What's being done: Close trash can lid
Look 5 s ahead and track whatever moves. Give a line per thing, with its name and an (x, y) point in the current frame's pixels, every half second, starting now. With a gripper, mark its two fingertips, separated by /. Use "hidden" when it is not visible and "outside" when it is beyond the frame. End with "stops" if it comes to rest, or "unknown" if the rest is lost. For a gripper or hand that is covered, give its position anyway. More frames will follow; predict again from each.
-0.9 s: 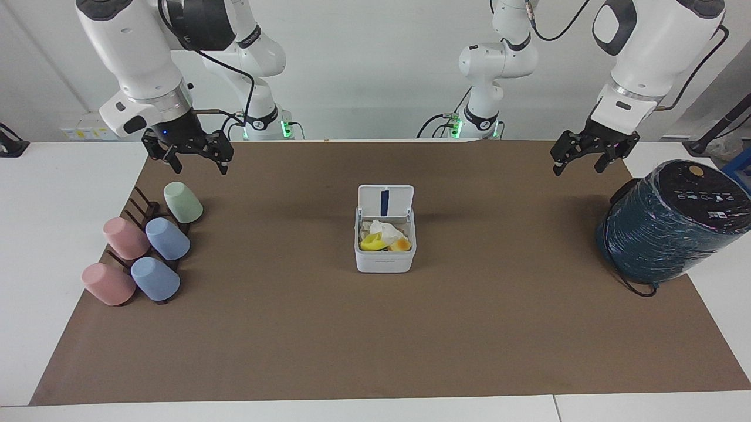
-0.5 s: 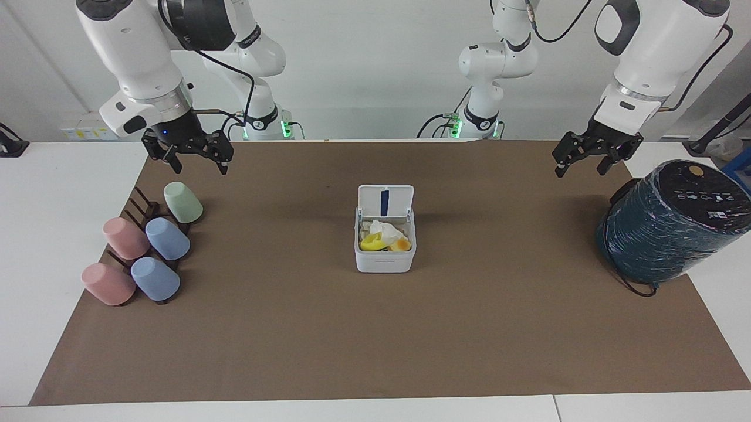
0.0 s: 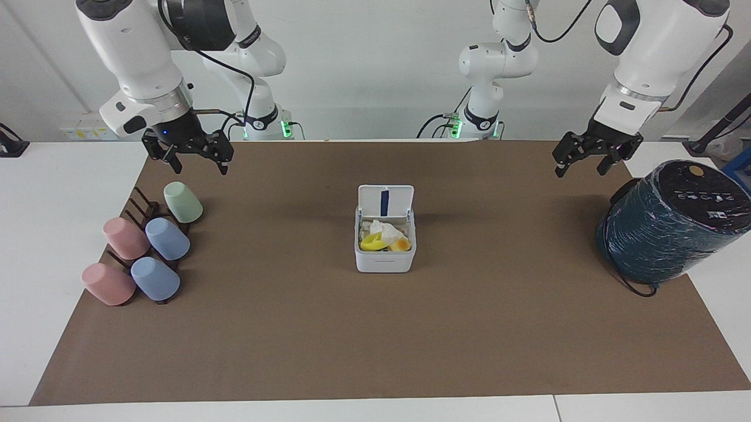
white trash can lid: (385, 200) (385, 200) (385, 200) (385, 200) (385, 200) (385, 200) (385, 200) (385, 200) (385, 201) (385, 209) (385, 221)
robot's left gripper: (563, 174)/(602, 171) (563, 174)/(602, 171) (560, 174)/(600, 172) (557, 174)/(596, 172) (556, 175)/(596, 172) (551, 176)/(586, 174) (484, 180)/(495, 177) (426, 174)/(431, 173) (395, 181)/(398, 180) (389, 211)/(392, 211) (396, 230)/(399, 230)

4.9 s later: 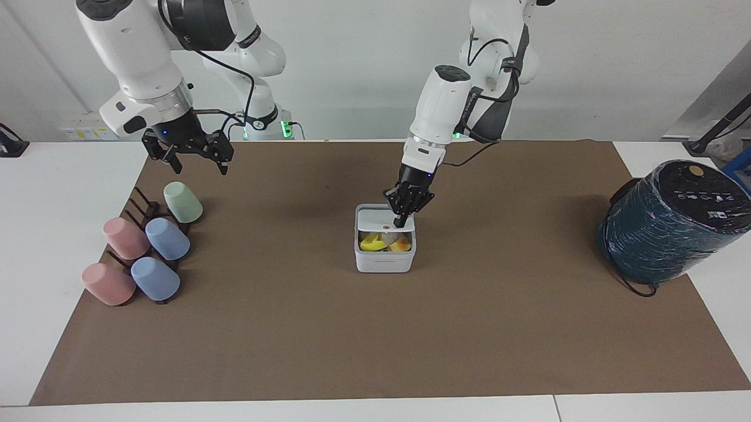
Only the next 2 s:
robot's left gripper: (397, 227)/(400, 226) (391, 245)/(394, 245) (390, 247)/(393, 247) (406, 244)/(410, 243) (459, 225)/(463, 224)

